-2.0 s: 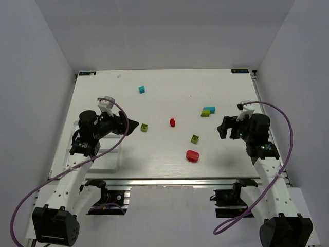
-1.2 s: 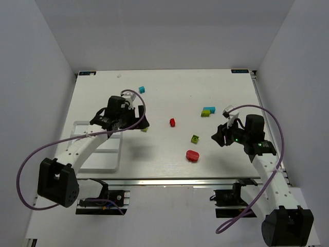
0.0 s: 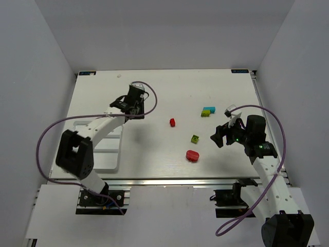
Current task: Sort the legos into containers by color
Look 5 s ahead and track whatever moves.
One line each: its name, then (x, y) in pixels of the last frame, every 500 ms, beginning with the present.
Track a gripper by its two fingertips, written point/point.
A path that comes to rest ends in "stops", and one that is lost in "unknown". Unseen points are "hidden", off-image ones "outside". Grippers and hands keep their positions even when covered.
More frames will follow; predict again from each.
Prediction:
lime green square brick: (195, 139) (195, 139) (195, 139) (195, 139) (195, 139) (164, 117) (123, 123) hidden (117, 131) stops
robot's left gripper: (134, 115)/(140, 115) (112, 123)/(118, 122) (104, 125)/(118, 122) (118, 110)/(132, 110) (119, 110)/(134, 110) (112, 107)/(129, 108) (96, 106)/(114, 104) (96, 105)/(114, 104) (98, 105)/(115, 104) (123, 104)/(130, 103) (133, 95)/(145, 91)
robot's right gripper: (211, 136)/(223, 129) (211, 136)/(222, 129) (206, 140)/(217, 132) (197, 146)/(204, 135) (194, 140)/(196, 135) (167, 120)/(168, 115) (123, 126)/(124, 122) (113, 126)/(114, 121) (115, 123)/(117, 118) (174, 86)/(183, 82) (200, 104)/(204, 103)

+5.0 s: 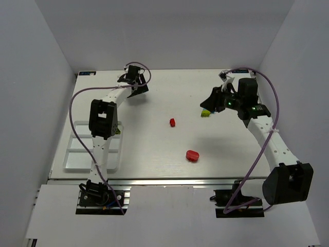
robot's left gripper: (133, 95)/(145, 91) (136, 92)/(148, 89) (139, 92)/(144, 90) (135, 92)/(141, 91) (112, 124)/(118, 122) (109, 143)/(115, 141) (105, 145)/(116, 141) (115, 124)/(119, 124) (108, 121)/(123, 120) (107, 124)/(122, 123) (107, 125)/(122, 124)
robot's right gripper: (200, 104)/(204, 103) (205, 104)/(208, 103) (206, 105)/(209, 104) (206, 106)/(209, 105) (206, 107)/(208, 106) (206, 108)/(209, 106) (205, 111)/(213, 106) (212, 116)/(217, 104) (218, 114)/(217, 100) (215, 116)/(214, 103) (213, 113)/(213, 108)

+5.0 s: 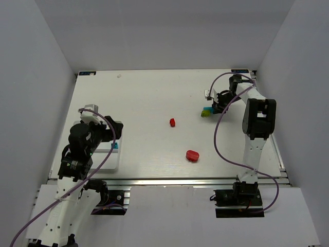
long teal brick: (209, 110) (204, 112) (184, 121) (176, 121) (175, 121) (175, 121) (174, 122) (175, 122) (182, 113) (180, 117) (180, 120)
lime green rounded brick: (206, 113) (201, 116) (179, 123) (170, 122) (170, 122) (170, 123) (169, 125) (168, 125) (164, 128) hidden (106, 129)
robot's left gripper: (107, 125)/(122, 124) (119, 124)/(132, 124) (150, 127)/(157, 123) (163, 129)/(170, 125) (167, 127)/(172, 124) (168, 126)/(173, 123) (169, 125)/(173, 122) (169, 125)/(172, 123) (165, 126)/(169, 124) (131, 124)/(138, 122) (102, 131)/(108, 128)
robot's right gripper: (213, 113)/(213, 108) (208, 114)/(208, 111) (189, 124)/(189, 120) (179, 126)/(181, 122) (178, 126)/(180, 122) (177, 127)/(179, 123) (176, 128)/(178, 124) (177, 127)/(179, 123) (185, 118)/(188, 114) (183, 124)/(185, 120) (183, 125)/(186, 122)

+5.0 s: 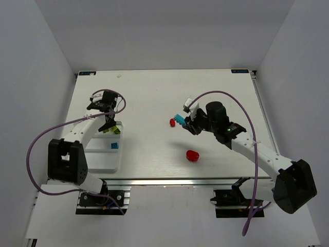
long teal brick: (180, 120) (176, 129) (151, 141) (117, 134) (106, 141) (102, 144) (102, 144) (102, 144) (102, 144) hidden hidden
small red brick: (172, 122) (172, 122) (172, 122) hidden (172, 122) (172, 122) (172, 123) (170, 123) (167, 124) hidden (107, 158)
robot's left gripper: (101, 130)/(107, 127) (96, 129)/(110, 123) (95, 124)/(107, 118) (69, 130)/(83, 117) (71, 129)/(85, 117) (121, 117)/(122, 117) (155, 126)/(165, 124) (165, 122)/(179, 121) (159, 125)/(164, 125) (107, 146)/(111, 144) (96, 159)/(108, 151)
robot's right gripper: (183, 125)/(186, 122) (179, 134)/(181, 130) (154, 143)/(153, 139) (119, 138)/(120, 134) (113, 145)/(115, 139) (147, 112)/(147, 112) (200, 110)/(206, 110) (212, 108)/(218, 108) (213, 111)/(215, 111) (212, 114)/(212, 114) (200, 124)/(208, 120)

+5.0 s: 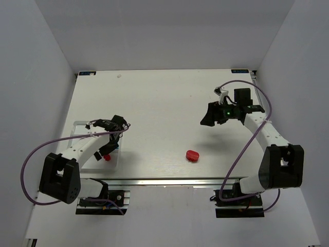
red oval brick: (192, 155) (192, 155) (192, 155) (189, 155) (178, 150) (177, 144) (176, 139) (172, 141) (168, 145) (165, 149) (164, 148)
red chunky brick: (193, 158) (193, 158) (193, 158) (189, 157) (179, 152) (178, 147) (176, 141) (173, 142) (170, 146) (168, 149) (168, 148)
robot's left gripper: (96, 159)/(108, 151) (108, 148)/(108, 148) (128, 141)/(139, 138) (142, 146)/(151, 141) (160, 148)/(167, 143) (175, 146)/(180, 143) (177, 144)/(181, 143) (168, 141)/(172, 142) (165, 146)/(167, 151) stops
robot's right gripper: (200, 123)/(209, 120) (192, 142)/(197, 134) (192, 166)/(195, 153) (190, 160)/(191, 152) (180, 156)/(180, 147) (175, 149)/(175, 140) (176, 151)/(177, 135) (181, 157)/(179, 141) (176, 155)/(172, 141) (168, 151)/(166, 142) (167, 151)/(165, 144)

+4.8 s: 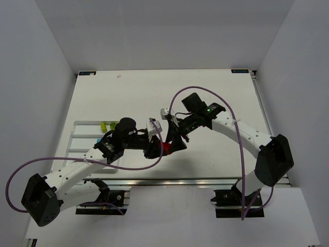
red oval brick: (164, 148) (164, 148) (167, 135) (169, 138) (169, 140) (169, 143) (168, 144) (169, 143) (162, 141) hidden hidden
red chunky brick: (168, 148) (168, 147) (171, 135) (172, 137) (172, 139) (172, 141) (172, 142) (172, 141) (177, 128) (180, 120) (181, 120)
robot's left gripper: (166, 148)/(168, 154) (164, 144)/(168, 156) (156, 135)/(164, 149) (164, 135)/(171, 147) (167, 135)/(172, 148) (170, 139)/(172, 146) (170, 140)/(173, 149) (171, 142)/(172, 148) (165, 139)/(167, 145) (133, 137)/(139, 135) (103, 153)/(109, 148)
robot's right gripper: (168, 152)/(165, 143) (167, 150)/(165, 145) (171, 136)/(170, 131) (172, 139)/(171, 135) (172, 142)/(170, 137) (172, 146)/(170, 141) (172, 146)/(170, 141) (172, 145)/(170, 140) (179, 131)/(178, 126) (182, 125)/(183, 121) (182, 125)/(184, 121)

